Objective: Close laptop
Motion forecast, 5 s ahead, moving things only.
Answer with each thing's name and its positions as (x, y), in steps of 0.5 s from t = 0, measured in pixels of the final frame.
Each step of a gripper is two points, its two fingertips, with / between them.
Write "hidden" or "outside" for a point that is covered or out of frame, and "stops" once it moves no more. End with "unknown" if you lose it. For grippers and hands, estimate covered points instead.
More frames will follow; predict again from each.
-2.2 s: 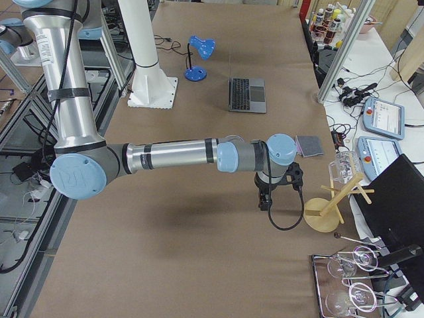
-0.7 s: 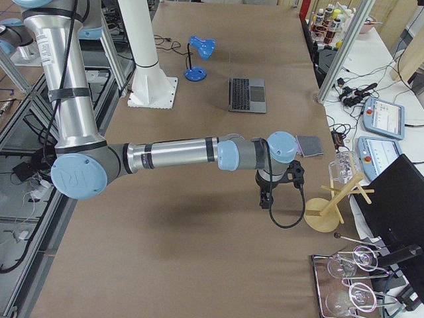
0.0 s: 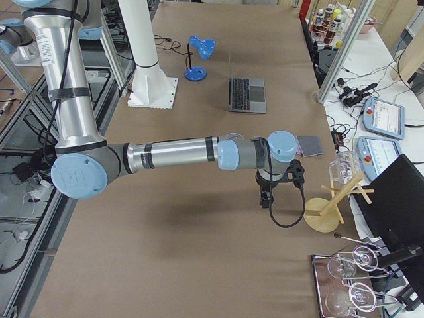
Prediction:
left gripper: outside outside outside outside (254, 20)/(249, 17) (245, 29)/(242, 26) (236, 36)/(234, 33) (228, 43)/(228, 39) (224, 47)/(225, 43) (224, 49)/(224, 45) (225, 51)/(226, 47)
right gripper: (265, 208)/(262, 203) (271, 203)/(267, 199) (275, 189)/(270, 186) (278, 167)/(273, 164) (275, 143)/(270, 142) (255, 120)/(251, 119) (236, 105)/(232, 103) (223, 93)/(218, 91) (219, 86)/(214, 85) (222, 84)/(217, 82) (229, 83)/(224, 82)

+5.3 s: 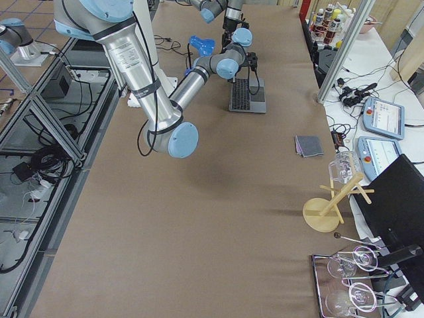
left gripper: (227, 52)/(227, 48) (233, 52)/(233, 48) (239, 52)/(239, 48) (245, 56)/(245, 52) (253, 61)/(252, 57) (257, 66)/(256, 62) (256, 74)/(256, 70) (259, 67)/(258, 63) (261, 60)/(260, 56) (265, 50)/(263, 46) (262, 32)/(260, 28)
right gripper: (233, 83)/(229, 81) (237, 83)/(233, 81) (242, 82)/(237, 81) (249, 84)/(245, 82) (258, 86)/(254, 84) (263, 89)/(258, 88) (262, 96)/(257, 95) (266, 95)/(261, 94) (270, 94)/(265, 93) (277, 98)/(272, 97) (286, 129)/(280, 128)

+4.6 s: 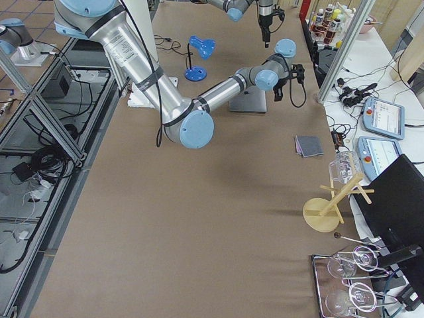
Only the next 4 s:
left gripper: (267, 47)/(264, 42) (260, 27)/(259, 23) (254, 8)/(253, 4) outside outside outside outside outside outside
right gripper: (280, 101)/(276, 100) (287, 137)/(281, 136) (294, 174)/(286, 173) (285, 189)/(277, 188) (276, 204)/(269, 202) (270, 213)/(263, 210) stops

